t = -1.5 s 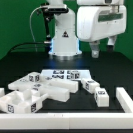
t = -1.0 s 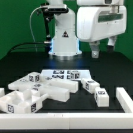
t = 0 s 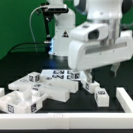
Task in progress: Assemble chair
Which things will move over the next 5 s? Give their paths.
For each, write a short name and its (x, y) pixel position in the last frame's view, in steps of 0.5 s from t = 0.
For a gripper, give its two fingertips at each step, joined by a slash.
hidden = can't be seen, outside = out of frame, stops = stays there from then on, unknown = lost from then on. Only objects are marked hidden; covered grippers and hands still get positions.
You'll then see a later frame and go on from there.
white chair leg: (102, 97) (102, 97) (102, 97) (103, 85) (107, 70) (110, 67) (109, 67) (108, 75) (108, 78) stops
gripper: (93, 82)/(110, 77) (90, 98)/(108, 93) (93, 99)/(106, 95) (94, 89)/(102, 86) (102, 67)/(110, 66) (103, 69)/(111, 68) (103, 68)/(111, 67) (104, 75)/(112, 74) (102, 77)/(112, 75) (91, 71)/(108, 68) (90, 73)/(106, 69)

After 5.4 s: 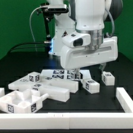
white chair leg: (91, 85) (91, 85) (92, 85) (94, 86) (94, 86) (94, 86) (94, 86) (94, 86) (97, 77) (97, 78) (90, 79)
gripper: (82, 78)/(98, 75) (82, 84)/(99, 79) (88, 80)/(96, 78) (94, 73)/(94, 73) (92, 74)/(96, 73) (87, 78)/(100, 73) (84, 88)/(98, 82) (88, 86)/(94, 84) (92, 77)/(99, 76) (92, 77)/(99, 76) (86, 78)/(93, 77)

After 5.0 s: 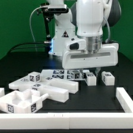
white cube nut: (35, 77) (35, 77) (35, 77) (35, 77) (35, 77) (35, 77) (35, 77) (35, 77) (37, 76) (43, 71) (51, 69)
gripper: (86, 78)/(93, 77) (82, 77)/(94, 76) (74, 69)/(92, 67) (63, 65)/(80, 61) (56, 63)/(73, 59) (36, 68)/(51, 63) (36, 70)/(50, 64) (27, 79)/(41, 72) (30, 78)/(38, 74) (37, 72)/(44, 69) (46, 69)/(53, 67)

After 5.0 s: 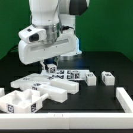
white cube nut: (51, 69) (59, 73) (58, 75) stops
gripper: (46, 69)/(53, 67) (53, 72)/(60, 70) (53, 75)/(61, 72) (45, 68)/(62, 63) (41, 69)/(57, 62) (31, 71)/(50, 65) (30, 72)/(49, 67) (18, 78)/(38, 74) (10, 80)/(29, 79) (10, 81)/(29, 80) (4, 87)/(22, 88)

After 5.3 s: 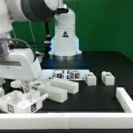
white chair seat: (21, 102) (23, 102) (26, 103) (28, 102) (39, 100) (50, 100) (72, 100) (92, 101) (100, 103) (106, 105) (108, 106)
gripper: (6, 88)/(23, 90) (9, 94)/(25, 97) (13, 95)/(20, 97) (13, 96)/(14, 96) (25, 94)/(26, 94) (27, 95)/(28, 95) (54, 96)/(55, 96) (66, 96)/(67, 96) (76, 100)/(77, 100) (87, 104)/(88, 104) (86, 104)/(88, 104)

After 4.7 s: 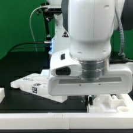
gripper: (88, 104)/(89, 104) (83, 103)/(91, 102) (76, 96)/(100, 94) (77, 87)/(100, 83) (78, 83)/(102, 80) (93, 81)/(115, 77) (99, 71)/(120, 69) (96, 69)/(116, 69) (98, 70)/(117, 71) (100, 70)/(119, 70) (100, 76)/(118, 78)

